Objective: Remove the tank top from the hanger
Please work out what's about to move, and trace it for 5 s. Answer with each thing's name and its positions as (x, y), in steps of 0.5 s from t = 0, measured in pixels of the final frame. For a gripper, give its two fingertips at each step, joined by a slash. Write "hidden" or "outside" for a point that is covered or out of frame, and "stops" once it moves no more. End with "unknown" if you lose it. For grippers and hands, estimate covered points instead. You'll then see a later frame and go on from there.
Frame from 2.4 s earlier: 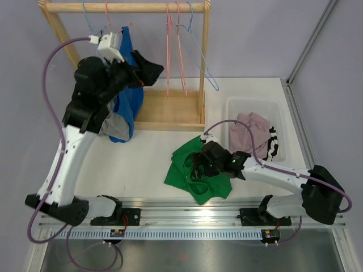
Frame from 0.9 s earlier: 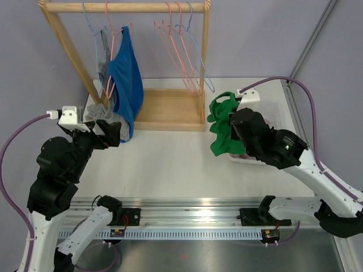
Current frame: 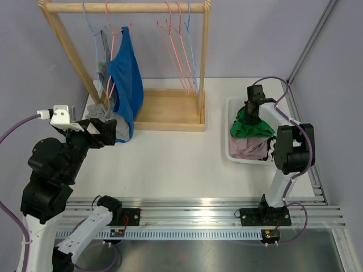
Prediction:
blue tank top: (126, 88) (126, 88) (126, 88) (127, 88) (127, 88) (128, 88) (128, 85) (128, 84) (130, 93) (142, 132) (154, 160)
pink hanger: (116, 55) (116, 55) (116, 55) (116, 55) (117, 55) (119, 55) (121, 54) (119, 54) (116, 66) (124, 112) (138, 147)
robot's left gripper: (90, 119)/(115, 119) (83, 99)/(110, 95) (99, 64)/(122, 63) (107, 44)/(119, 44) (115, 45)/(121, 45) (118, 46)/(119, 46) (122, 44)/(122, 44) (117, 38)/(117, 38) (113, 56)/(113, 56) (119, 116)/(119, 116) (148, 154)/(148, 154)
robot's right gripper: (247, 123)/(250, 123) (247, 101)/(267, 105) (235, 116)/(250, 117) (232, 127)/(244, 126) (232, 127)/(243, 126) (232, 128)/(243, 127) (232, 128)/(244, 127) (232, 129)/(243, 127) (231, 131)/(242, 129) (226, 133)/(235, 131) (194, 147)/(203, 145)

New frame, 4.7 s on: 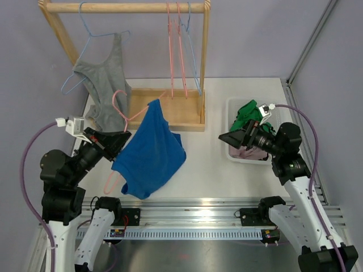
blue tank top: (150, 153) (156, 165) (159, 171) (159, 171) (160, 169) (161, 169) (163, 170) (166, 172) stops
pink hanger: (132, 136) (143, 154) (150, 163) (153, 162) (155, 160) (151, 139) (135, 116) (111, 111) (121, 97) (134, 67) (149, 50)
robot's left gripper: (130, 131)/(130, 131) (151, 157)/(151, 157) (158, 157)/(158, 157) (160, 158)/(160, 158) (158, 159)/(158, 159) (151, 147)/(151, 147) (149, 118)/(149, 118) (113, 131)/(113, 131) (122, 94)/(122, 94) (136, 49)/(136, 49) (151, 35)/(151, 35)
robot's right gripper: (219, 136)/(226, 136) (186, 145)/(197, 146) (173, 144)/(185, 146) (181, 143)/(181, 143) (202, 135)/(202, 135) (194, 144)/(194, 144) (188, 154)/(188, 154) (169, 169)/(182, 163) (181, 157)/(197, 151) (191, 160)/(207, 155) (195, 162)/(212, 156)

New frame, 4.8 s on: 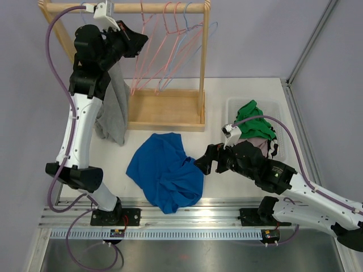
blue tank top: (166, 172) (166, 172) (165, 172) (164, 172) (167, 168) (185, 159) (230, 137) (258, 128) (258, 129) (258, 126) (258, 126)
pink hanger: (145, 50) (157, 51) (162, 51) stops
robot's left gripper: (146, 36)/(146, 36) (156, 40)/(156, 40) (143, 45)/(160, 43) (95, 84)/(118, 83) (96, 118)/(120, 118) (88, 127)/(112, 124) (85, 128)/(109, 123) (82, 127)/(106, 122) (64, 107)/(91, 100) (73, 77)/(101, 72) (62, 48)/(90, 44)
robot's right gripper: (195, 162)/(211, 156) (196, 163)/(212, 158) (183, 169)/(199, 163) (167, 179)/(184, 170) (172, 174)/(172, 174) (191, 143)/(191, 143) (247, 99)/(247, 99) (256, 119)/(256, 119) (245, 118)/(254, 121) (249, 99)/(268, 105) (232, 121)/(245, 125)

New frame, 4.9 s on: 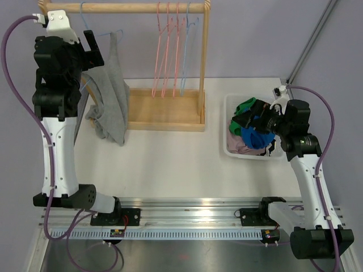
gray tank top: (107, 95) (107, 95) (107, 95) (107, 94) (109, 91) (114, 103) (127, 133) (133, 140) (133, 140) (134, 140) (144, 138)
light blue hanger: (95, 54) (95, 54) (95, 54) (96, 53) (98, 49) (105, 74) (130, 129) (152, 159) (153, 160) stops
robot's left gripper: (66, 52)/(95, 47) (68, 41)/(89, 39) (83, 39)/(93, 39) (96, 44)/(96, 44) (98, 38)/(98, 38) (96, 52)/(96, 52) (137, 122)/(137, 122) (157, 150)/(157, 150) (160, 152)/(160, 152) (161, 154)/(161, 154) (162, 157)/(162, 157)
robot's right gripper: (234, 118)/(248, 122) (227, 123)/(239, 125) (227, 124)/(239, 125) (227, 124)/(239, 126) (227, 126)/(239, 127) (227, 126)/(238, 127) (212, 135)/(221, 137) (182, 153)/(193, 151) (177, 145)/(187, 142) (183, 142)/(183, 142) (217, 126)/(217, 126)

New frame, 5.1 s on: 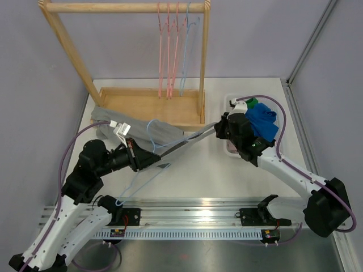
gray tank top: (145, 137) (149, 141) (158, 148) (161, 148) (160, 152) (160, 152) (160, 152) (160, 152) (160, 152) (161, 152) (164, 153)
light blue hanger: (155, 162) (158, 129) (150, 95) (104, 103) (94, 121) (110, 90) (128, 54) (137, 46) (142, 50) stops
robot's left gripper: (160, 157)/(160, 157) (153, 143)/(153, 143) (166, 101)/(166, 101) (80, 115)/(80, 115) (97, 119)/(97, 119) (116, 77)/(116, 77) (133, 42)/(133, 42) (141, 33)/(141, 33) (134, 38)/(149, 34) (91, 74)/(114, 68) (79, 109)/(104, 103)
robot's right gripper: (217, 126)/(217, 126) (206, 126)/(206, 126) (206, 140)/(206, 140) (181, 152)/(181, 152) (165, 160)/(181, 153) (179, 153)/(195, 146) (191, 155)/(208, 147) (185, 165)/(201, 156) (173, 162)/(189, 154) (159, 153)/(174, 144) (166, 150)/(166, 150)

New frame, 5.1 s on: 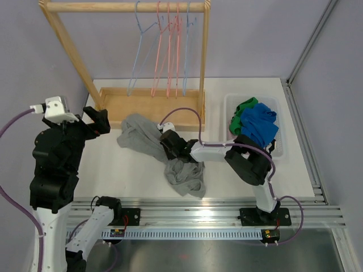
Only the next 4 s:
gray tank top: (164, 154) (191, 146) (228, 122) (250, 119) (246, 129) (246, 129) (247, 128) stops
robot's left gripper: (80, 114)/(105, 109) (87, 129)/(110, 123) (87, 129)/(110, 123) (86, 129)/(109, 123) (80, 130)/(104, 123) (79, 131)/(103, 123) (80, 130)/(104, 123) (80, 130)/(106, 125) (72, 147)/(99, 143)
robot's right gripper: (169, 152)/(169, 152) (189, 127)/(189, 127) (240, 90)/(240, 90) (268, 89)/(268, 89) (244, 117)/(244, 117) (234, 113)/(243, 115) (238, 100)/(257, 104) (251, 107)/(274, 109) (265, 139)/(289, 142)

